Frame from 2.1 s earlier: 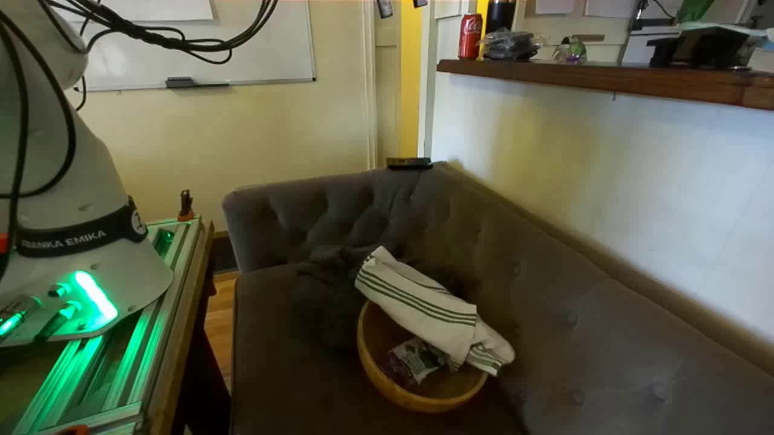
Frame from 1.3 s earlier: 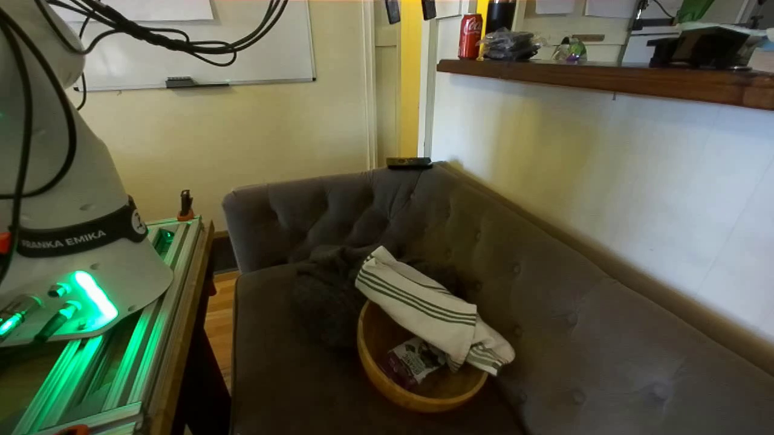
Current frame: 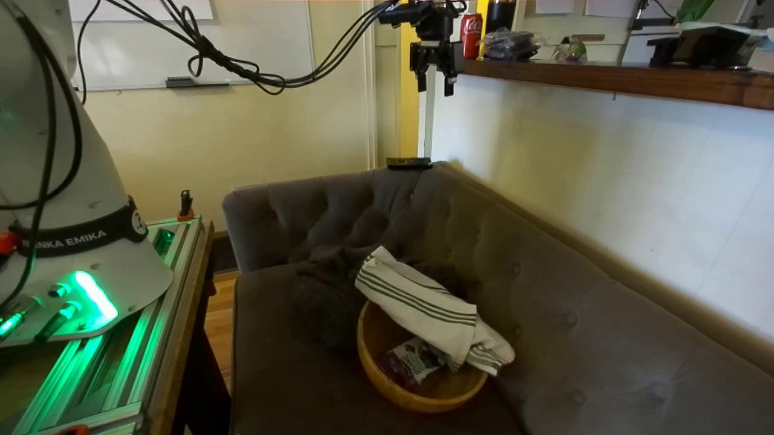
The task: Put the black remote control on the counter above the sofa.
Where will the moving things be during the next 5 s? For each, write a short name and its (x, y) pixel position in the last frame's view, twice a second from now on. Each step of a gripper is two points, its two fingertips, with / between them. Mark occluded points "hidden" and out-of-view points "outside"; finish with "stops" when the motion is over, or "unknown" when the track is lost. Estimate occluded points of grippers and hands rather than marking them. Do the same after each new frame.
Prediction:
gripper: (449, 95)/(425, 92) (435, 109)/(416, 101) (401, 135)/(382, 127) (409, 136)/(392, 128) (419, 156)/(406, 148) (425, 153)/(412, 147) (428, 152)/(415, 145) (423, 159)/(409, 152) (417, 159)/(402, 152) (420, 158)/(405, 151) (423, 158)/(409, 151)

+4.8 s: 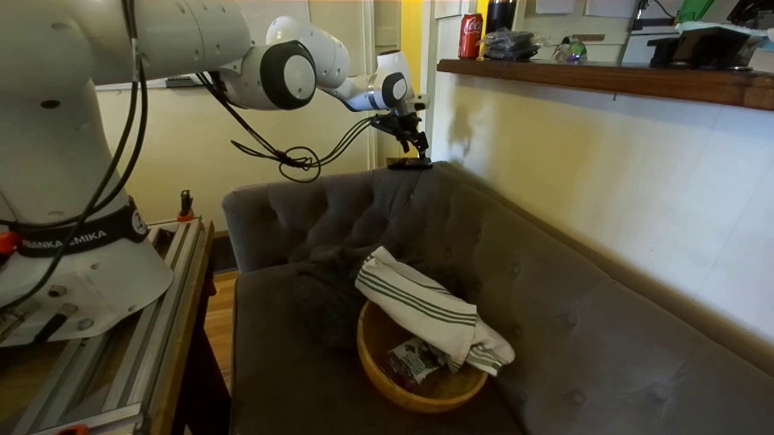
gripper: (423, 158)/(408, 151) (420, 159)/(408, 151) (417, 159)/(409, 150) (414, 163)/(409, 155) (415, 161)/(408, 151) (415, 161)/(408, 151) (416, 162)/(411, 152) (416, 166)/(411, 156) (416, 170)/(412, 162) (416, 168)/(414, 164) (412, 174)/(413, 172)

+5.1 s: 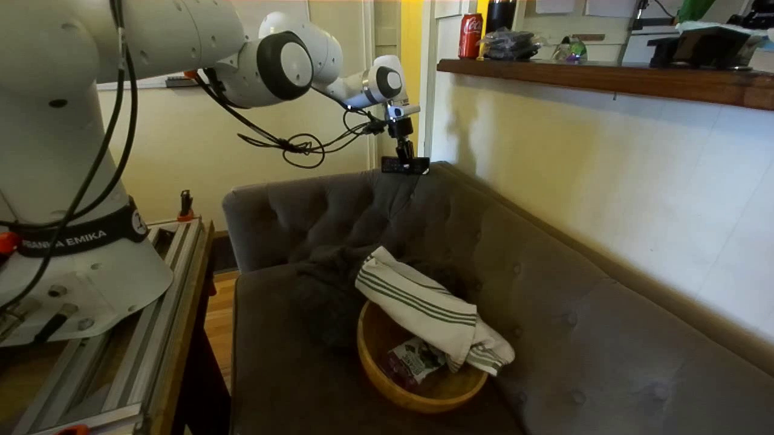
black remote control: (405, 164) (405, 161) (403, 162) (401, 155) (402, 150) (407, 140) (417, 113) (414, 103) (411, 93) (404, 90) (393, 93)
gripper: (411, 174)/(413, 172) (409, 171)/(412, 169) (408, 171)/(411, 170) (407, 161)/(410, 160) (408, 157)/(412, 155) (412, 154)/(416, 152) (429, 110)/(432, 107) (423, 101)/(427, 97) (415, 94)/(420, 89) (415, 95)/(420, 91) (400, 99)/(406, 94)

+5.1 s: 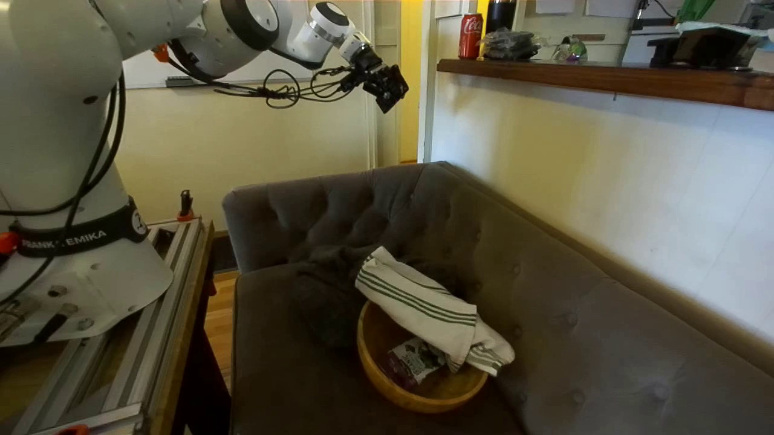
black remote control: (392, 93) (378, 91) (377, 86) (375, 80) (371, 77) (368, 80) (368, 80) (368, 80) (368, 80) (388, 80) (419, 75)
gripper: (396, 99)/(403, 94) (381, 98)/(388, 93) (382, 97)/(389, 93) (380, 81)/(388, 77) (371, 87)/(380, 83) (368, 90)/(377, 86) (368, 90)/(377, 85) (368, 90)/(377, 85) (368, 90)/(377, 85) (376, 91)/(386, 87) (423, 89)/(433, 86)

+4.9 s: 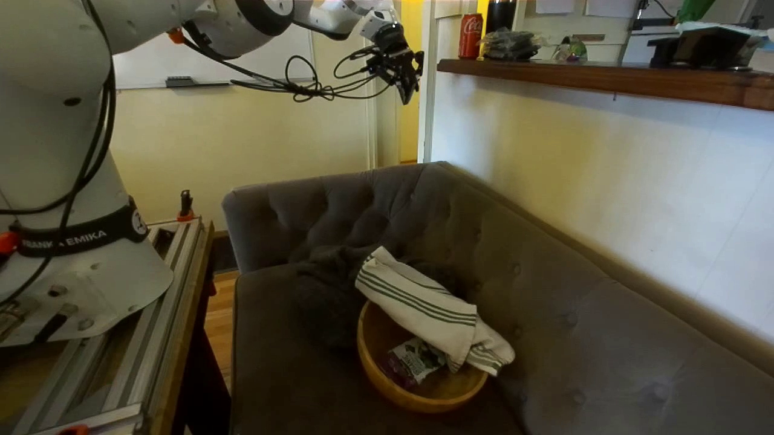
black remote control: (408, 80) (446, 59) (449, 25) (452, 28) (478, 24) (492, 27) (511, 22) (529, 17) (543, 16) (549, 24) (553, 32)
gripper: (408, 91)/(418, 88) (452, 69)/(462, 66) (451, 36)/(462, 33) (447, 48)/(458, 45) (481, 37)/(493, 34) (479, 44)/(491, 42) (499, 39)/(511, 34) (531, 27)/(541, 18) (538, 30)/(548, 21) (552, 32)/(561, 22) (561, 44)/(569, 35)

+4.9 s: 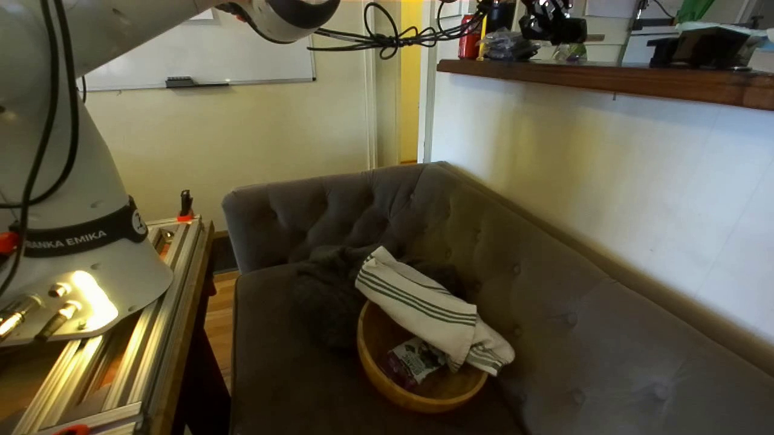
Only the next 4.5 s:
black remote control: (553, 29) (554, 40) (554, 43) (557, 53) stops
gripper: (559, 41)/(568, 31) (560, 53)/(568, 43) (560, 57)/(572, 44) (557, 58)/(580, 30) (553, 39)/(581, 9) outside outside outside outside outside

